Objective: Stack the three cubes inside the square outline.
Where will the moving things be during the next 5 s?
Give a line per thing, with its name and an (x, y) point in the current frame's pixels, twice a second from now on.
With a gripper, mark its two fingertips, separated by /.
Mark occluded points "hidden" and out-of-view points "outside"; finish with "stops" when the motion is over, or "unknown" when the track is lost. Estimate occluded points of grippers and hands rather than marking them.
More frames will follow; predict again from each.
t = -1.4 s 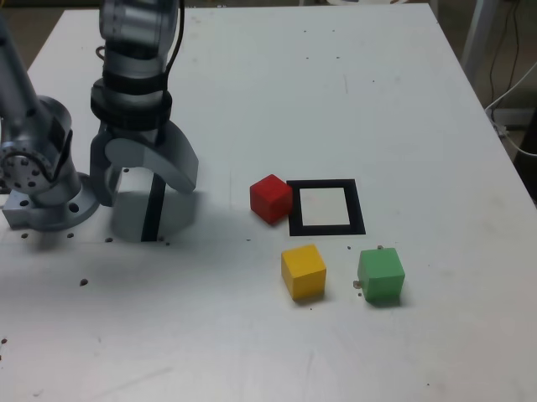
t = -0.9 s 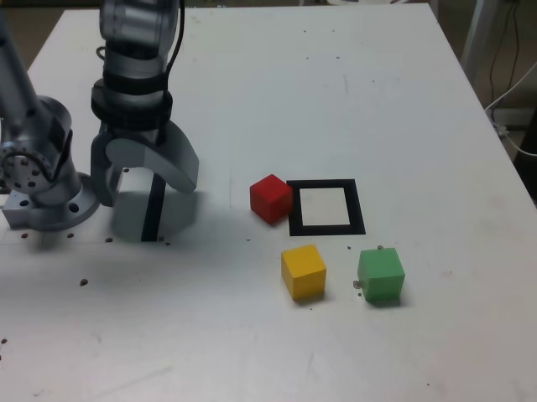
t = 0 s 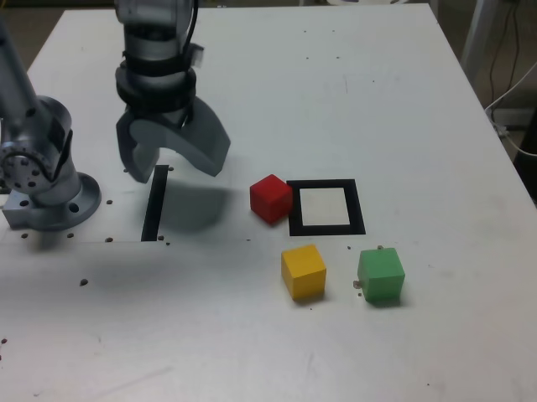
red cube: (271, 199) (271, 199) (271, 199) (271, 199) (271, 199) (266, 199) (274, 191) (308, 174) (321, 195) (324, 197) (327, 199)
gripper: (222, 188)/(152, 171) (263, 182)/(195, 160) (293, 200)/(231, 167) (301, 218)/(243, 183) (270, 219)/(253, 208) (264, 217)/(251, 208) (271, 209)/(257, 202) (313, 192)/(296, 187) (324, 215)/(307, 212) (328, 217)/(311, 213) (378, 224)/(307, 209)

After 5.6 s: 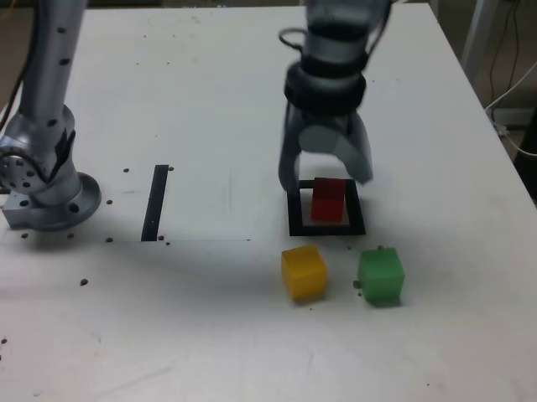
yellow cube: (304, 271) (304, 271) (304, 271) (304, 271) (300, 271) (293, 271) (281, 248) (298, 180) (322, 171) (328, 173) (329, 175)
gripper: (369, 192)/(296, 182) (351, 183)/(273, 175) (332, 235)/(252, 225) (330, 277)/(257, 264) (294, 296)/(263, 289) (286, 294)/(269, 290) (279, 272)/(262, 269) (298, 203)/(281, 201) (324, 190)/(308, 187) (327, 194)/(312, 191) (328, 197)/(312, 193)

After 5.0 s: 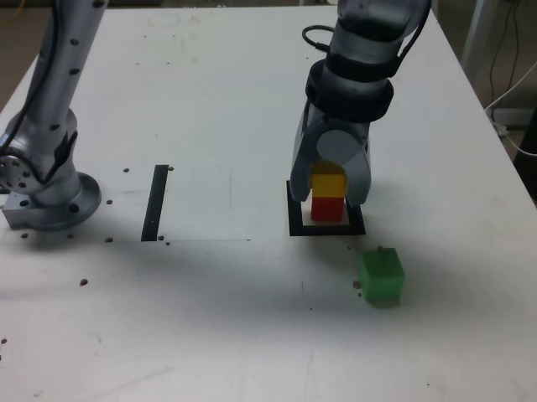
green cube: (381, 274) (381, 274) (381, 274) (381, 274) (381, 274) (381, 274) (382, 274) (383, 275) (384, 276) (364, 240) (333, 177)
gripper: (328, 197)/(312, 193) (361, 208)/(310, 195) (379, 212)/(306, 193) (378, 166)/(300, 151) (432, 224)/(340, 216) (431, 282)/(346, 269) (426, 301)/(350, 286) (376, 301)/(352, 295) (374, 299)/(358, 295) (370, 290)/(354, 286) (333, 202)/(316, 199)

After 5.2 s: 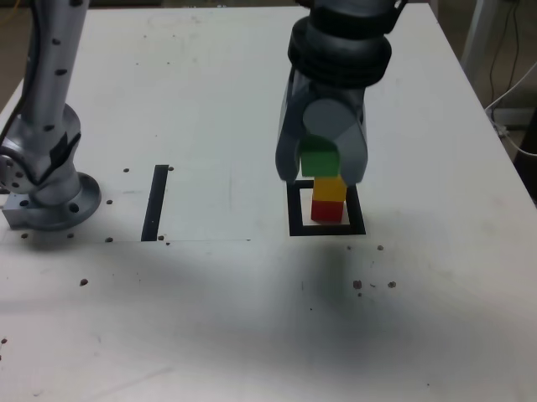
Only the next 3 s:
green cube: (321, 152) (326, 140) (332, 149) (333, 154) stops
gripper: (318, 175)/(302, 172) (323, 157)/(307, 153) (332, 172)/(316, 167) (382, 190)/(309, 168) (384, 183)/(307, 161) (312, 117)/(230, 104) (231, 131)/(152, 127)

